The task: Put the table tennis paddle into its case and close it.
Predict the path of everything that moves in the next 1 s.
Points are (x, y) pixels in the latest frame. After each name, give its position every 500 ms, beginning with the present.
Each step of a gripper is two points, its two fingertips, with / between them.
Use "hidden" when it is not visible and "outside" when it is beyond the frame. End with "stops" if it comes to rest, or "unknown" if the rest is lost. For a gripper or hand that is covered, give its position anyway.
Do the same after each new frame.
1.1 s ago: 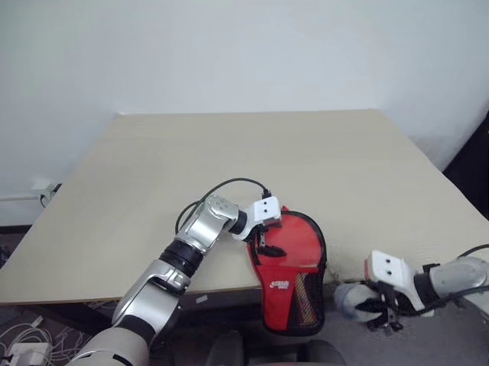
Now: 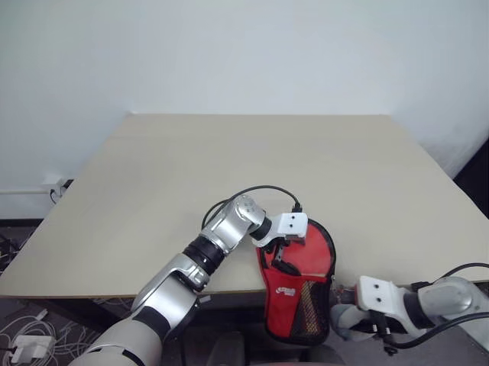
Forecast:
white and blue padded zipper pull: (351, 322) (369, 324) hidden
right gripper: (349, 328)/(357, 311) (369, 331)/(378, 314) outside

